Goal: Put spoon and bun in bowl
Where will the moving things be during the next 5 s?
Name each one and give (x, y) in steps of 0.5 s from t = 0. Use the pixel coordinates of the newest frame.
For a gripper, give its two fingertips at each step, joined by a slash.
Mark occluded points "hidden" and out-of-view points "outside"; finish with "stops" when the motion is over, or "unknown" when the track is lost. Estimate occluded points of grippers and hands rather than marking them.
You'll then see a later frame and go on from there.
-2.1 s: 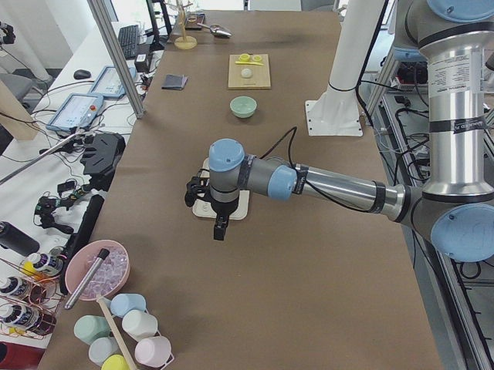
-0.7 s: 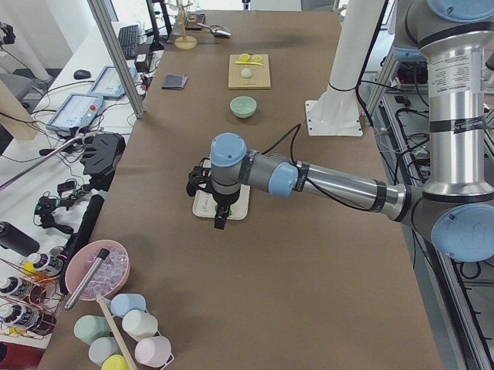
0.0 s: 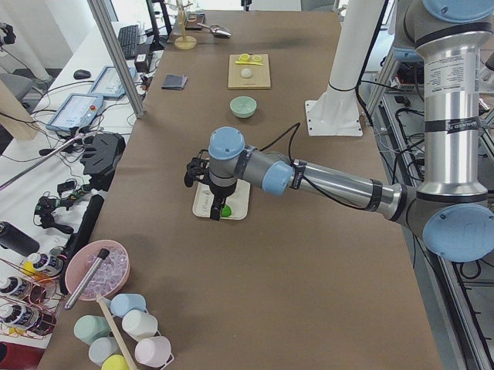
white spoon: hidden (223, 191) (223, 191) (223, 191) (223, 191) (223, 191) (223, 191) (223, 184) (225, 165) (231, 131) (236, 112)
robot's left gripper: (216, 216)/(224, 193) (212, 196)/(218, 175) (205, 195)/(211, 176) (210, 190)/(215, 173) (212, 192)/(217, 176) (212, 197)/(217, 183) (213, 196)/(217, 187) (215, 191)/(215, 189) (217, 168)/(217, 167) (224, 129)/(225, 128) (235, 108)/(235, 107)
robot's right gripper: (246, 8)/(241, 3) (246, 10)/(240, 6) (248, 19)/(243, 15) (253, 29)/(248, 26) (253, 42)/(249, 37) (254, 46)/(250, 41) (255, 47)/(251, 42) (256, 48)/(251, 42) (255, 49)/(251, 43) (255, 58)/(250, 52) (252, 65)/(248, 59)

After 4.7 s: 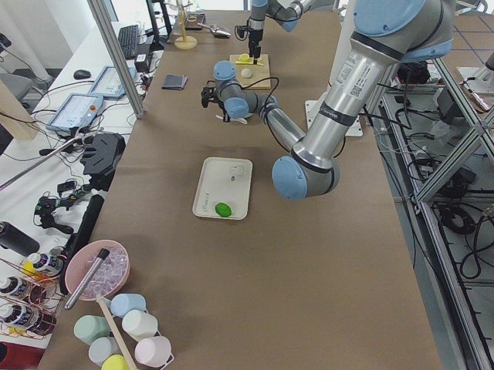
white spoon: (233, 119) (238, 109) (243, 98) (241, 99) (235, 104) hidden hidden (235, 104) stops
round white bun: (246, 73) hidden hidden hidden hidden hidden hidden (246, 107) stops
robot's left gripper: (228, 120)/(229, 119) (237, 104)/(237, 103) (241, 97)/(241, 96) (238, 98)/(238, 97) (238, 102)/(238, 94) (234, 117)/(237, 101) (224, 148)/(230, 130) (216, 165)/(223, 147) (210, 172)/(217, 153) (198, 204)/(208, 184) (198, 228)/(210, 205)
robot's right gripper: (254, 62)/(250, 55) (250, 67)/(247, 60) (247, 71)/(244, 65) (247, 72)/(245, 67) (246, 71)/(245, 70) (243, 75)/(242, 74) (246, 87)/(245, 86) (247, 96)/(246, 93) (247, 90)/(246, 82) (243, 60)/(241, 52) (242, 33)/(238, 26)

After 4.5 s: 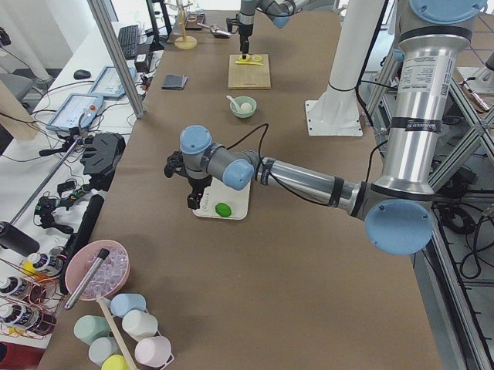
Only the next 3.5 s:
robot's left gripper: (198, 205)/(208, 185) (198, 229)/(210, 206) (215, 247)/(224, 223) (211, 240)/(221, 216) (212, 247)/(220, 221) (211, 244)/(219, 219) (218, 251)/(225, 225) (222, 257)/(229, 231)
robot's right gripper: (243, 58)/(241, 50) (242, 31)/(238, 25) (241, 17)/(237, 11) (245, 11)/(240, 6) (247, 12)/(243, 7) stops

